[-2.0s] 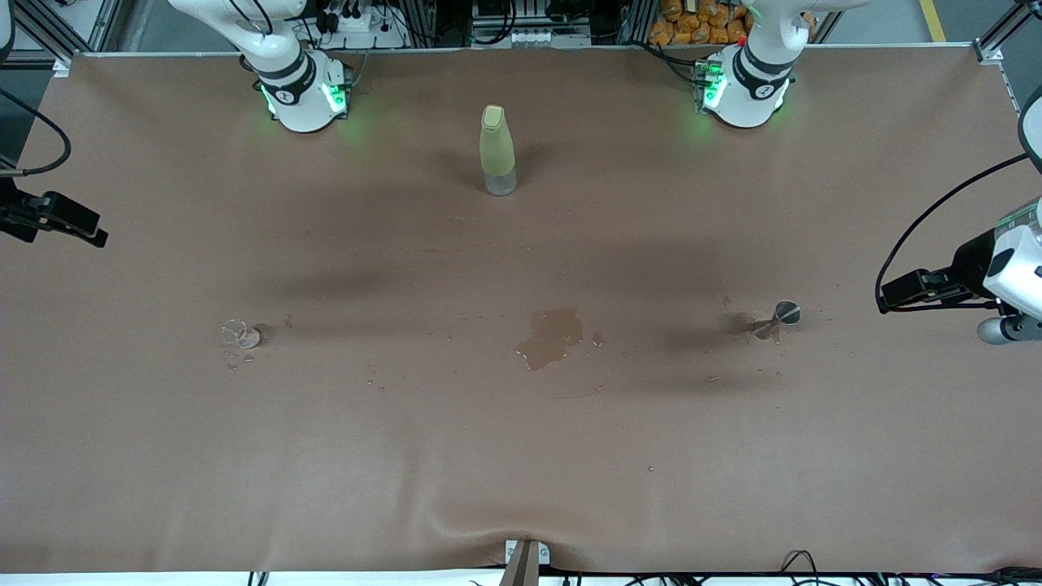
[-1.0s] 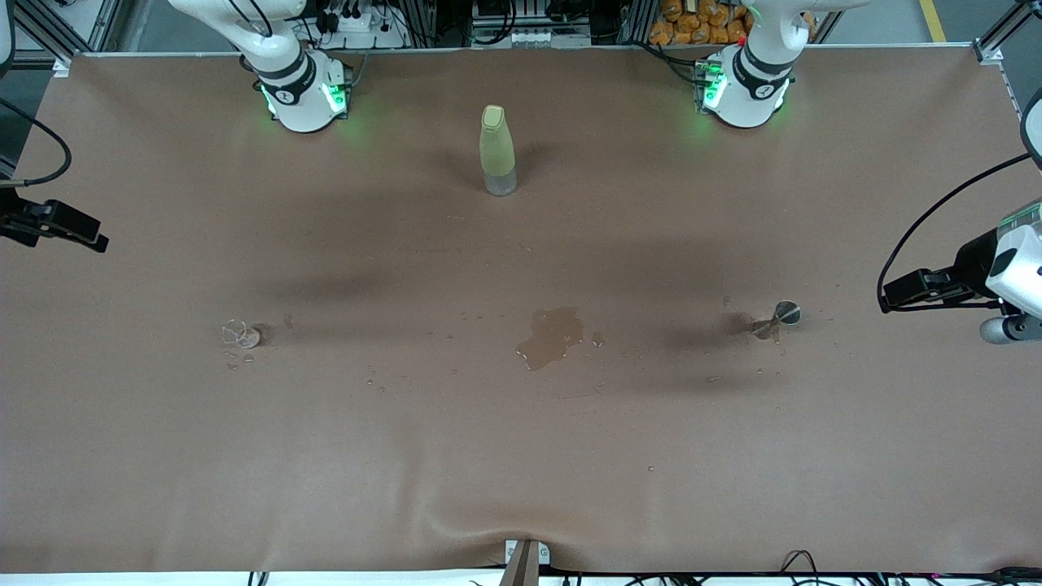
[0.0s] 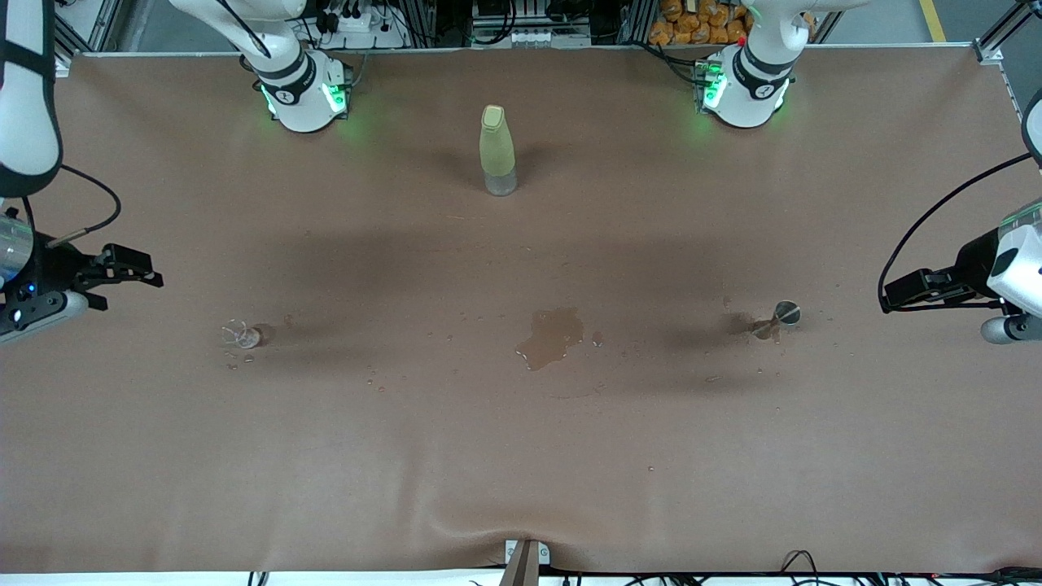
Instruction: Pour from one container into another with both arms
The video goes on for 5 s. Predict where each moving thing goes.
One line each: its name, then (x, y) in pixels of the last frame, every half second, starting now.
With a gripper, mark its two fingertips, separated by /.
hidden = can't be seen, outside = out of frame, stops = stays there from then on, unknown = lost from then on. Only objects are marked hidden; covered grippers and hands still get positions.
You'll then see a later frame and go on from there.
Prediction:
robot's left gripper: (885, 307)/(942, 301) (885, 302)/(945, 308) (886, 295)/(940, 321) (886, 301)/(921, 350) (866, 305)/(881, 359) (842, 301)/(847, 350) (811, 299)/(812, 343) (781, 304)/(782, 346) (772, 304)/(771, 345) (763, 316)/(763, 332) (765, 322)/(765, 332)
robot's right gripper: (108, 305)/(159, 283) (136, 351)/(170, 315) (156, 365)/(177, 323) (180, 366)/(196, 321) (194, 363)/(207, 319) (216, 360)/(227, 318) (229, 360)/(239, 318) (237, 359)/(246, 317) (241, 356)/(249, 320) (246, 350)/(251, 327) (246, 351)/(251, 329)

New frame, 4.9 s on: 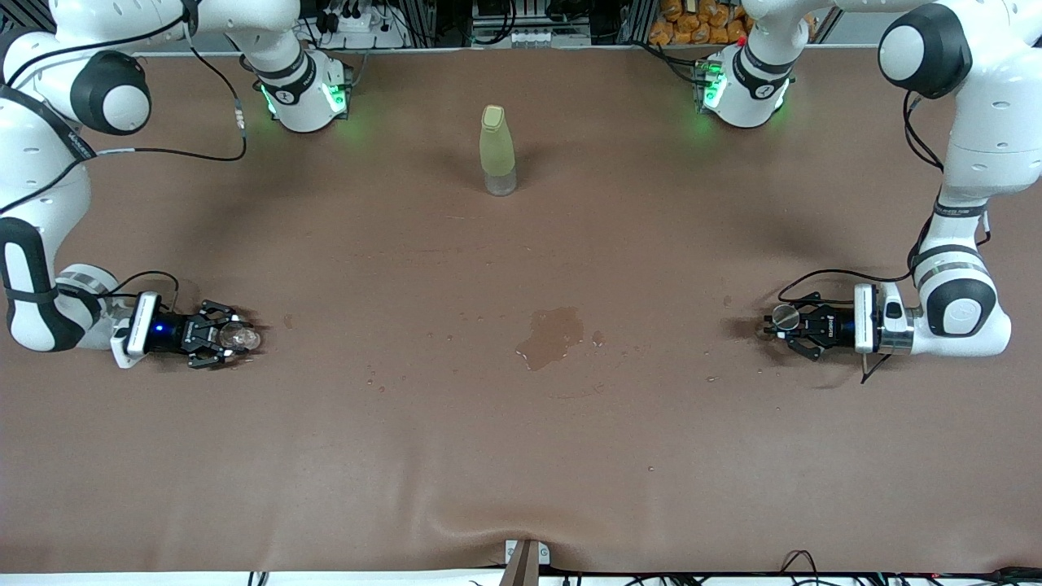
small clear glass: (241, 339) (267, 356) (308, 363) (339, 355) (381, 328) (410, 309) (432, 302) (449, 304) (466, 306) (474, 306) (480, 306)
metal jigger: (777, 324) (783, 336) (770, 351) (730, 362) (643, 369) (559, 361) (513, 355) (499, 352) (486, 349) stops
robot's left gripper: (764, 320)/(764, 330) (771, 333)/(771, 343) (758, 348)/(759, 359) (726, 361)/(727, 372) (627, 367)/(628, 378) (537, 359)/(538, 370) (488, 348)/(489, 358) (477, 348)/(478, 358) stops
robot's right gripper: (246, 349)/(250, 327) (281, 369)/(283, 344) (316, 381)/(317, 354) (355, 380)/(357, 353) (397, 341)/(400, 314) (412, 318)/(414, 292) (467, 316)/(471, 289) (480, 321)/(485, 293) (484, 320)/(488, 293) (490, 320)/(494, 295) (498, 314)/(502, 292)

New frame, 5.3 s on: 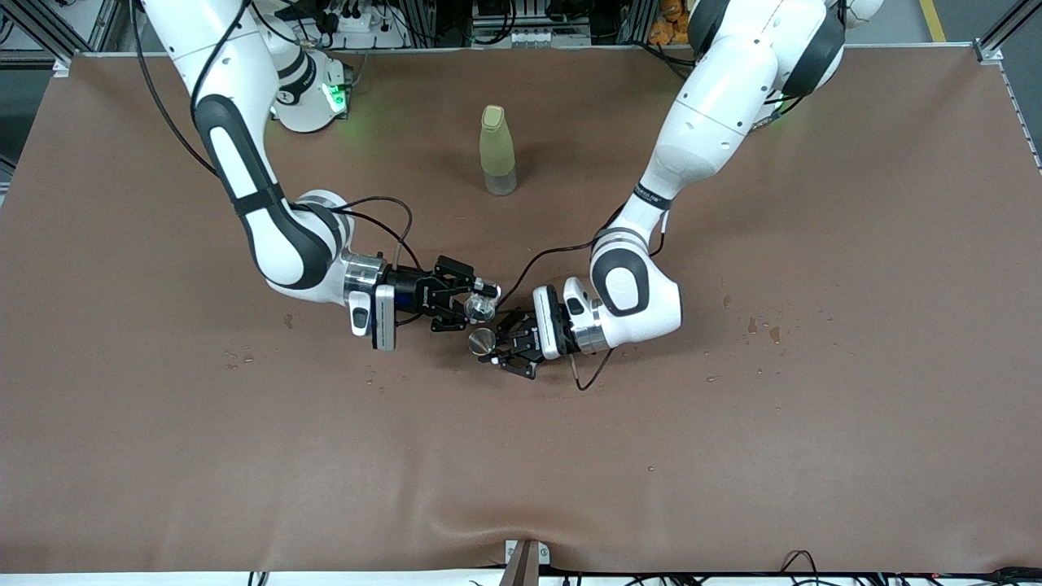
small clear glass: (482, 306) (482, 319) (485, 321) (487, 319) (490, 318) (490, 316) (490, 314) (489, 317) (482, 322) (473, 324) (444, 331)
metal jigger: (484, 348) (484, 348) (484, 348) (484, 348) (484, 348) (482, 350) (482, 352) (482, 352) (482, 352) (487, 357) (503, 366)
robot's left gripper: (476, 349)/(478, 359) (476, 349)/(477, 359) (476, 349)/(477, 359) (476, 349)/(477, 359) (476, 350)/(478, 360) (476, 349)/(477, 360) (474, 351)/(476, 362) (474, 351)/(476, 362) (474, 351)/(476, 362) (474, 352)/(476, 362) (490, 369)/(492, 380)
robot's right gripper: (498, 315)/(501, 294) (499, 325)/(503, 305) (500, 331)/(503, 314) (504, 328)/(505, 314) (506, 326)/(507, 314) (507, 325)/(507, 316) (507, 323)/(506, 316) (505, 326)/(503, 321) (500, 331)/(496, 329) (500, 331)/(496, 330) (466, 345)/(465, 331)

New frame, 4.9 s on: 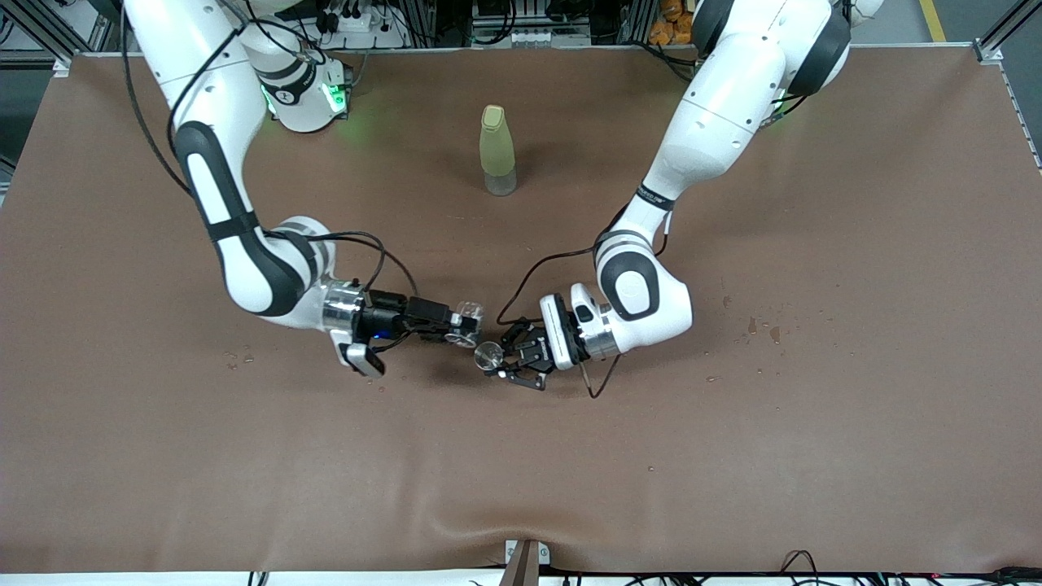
small clear glass: (466, 326) (380, 346) (237, 340) (204, 314) (229, 322) stops
metal jigger: (490, 361) (542, 379) (655, 365) (743, 345) (780, 336) stops
robot's left gripper: (482, 362)/(484, 373) (534, 382)/(536, 393) (642, 364)/(642, 376) (729, 345)/(729, 355) (767, 337)/(768, 346) (759, 334)/(760, 343) (758, 333)/(759, 344) (758, 329)/(760, 347) (782, 322)/(783, 342) (796, 320)/(798, 340) (849, 320)/(851, 344)
robot's right gripper: (483, 336)/(481, 326) (395, 363)/(397, 341) (252, 358)/(255, 333) (216, 327)/(221, 304) (235, 334)/(240, 306) (214, 344)/(220, 301) (146, 352)/(146, 302) (131, 365)/(139, 313) (122, 342)/(155, 298) (39, 305)/(102, 278) (4, 234)/(72, 235)

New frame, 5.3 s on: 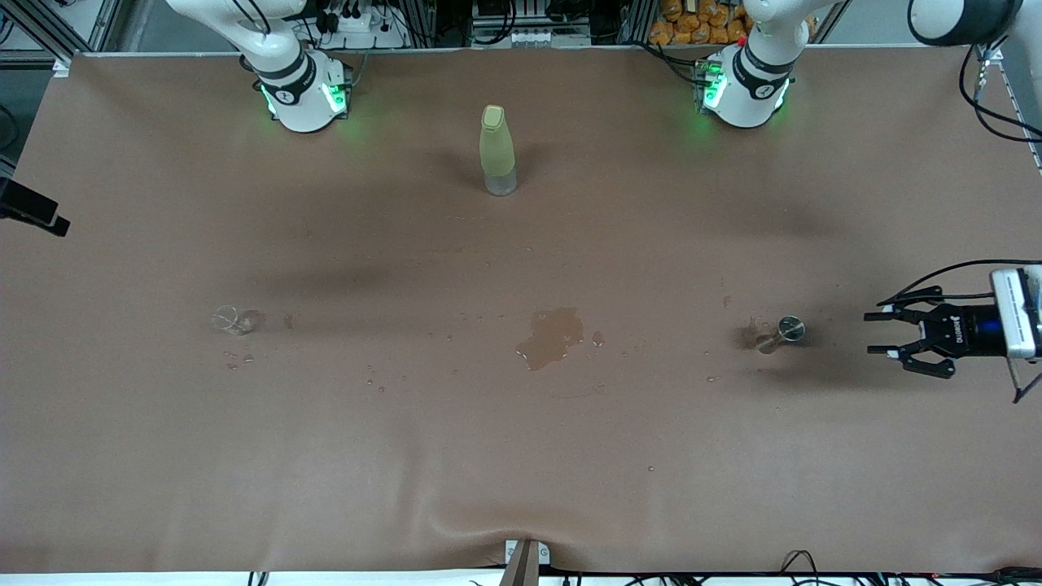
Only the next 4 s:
robot's left gripper: (865, 319)/(868, 349) (882, 295)/(889, 350) (905, 296)/(932, 351) (897, 317)/(946, 345) (893, 327)/(951, 330) (937, 311)/(1000, 307) (941, 309)/(1002, 304) (939, 294)/(1002, 289) (928, 291)/(992, 288)
robot's right gripper: outside/(64, 229) (10, 225)/(76, 229) (13, 227)/(80, 230) (9, 237)/(77, 236) (11, 238)/(78, 237) (5, 237)/(72, 237) (16, 244)/(83, 242) stops

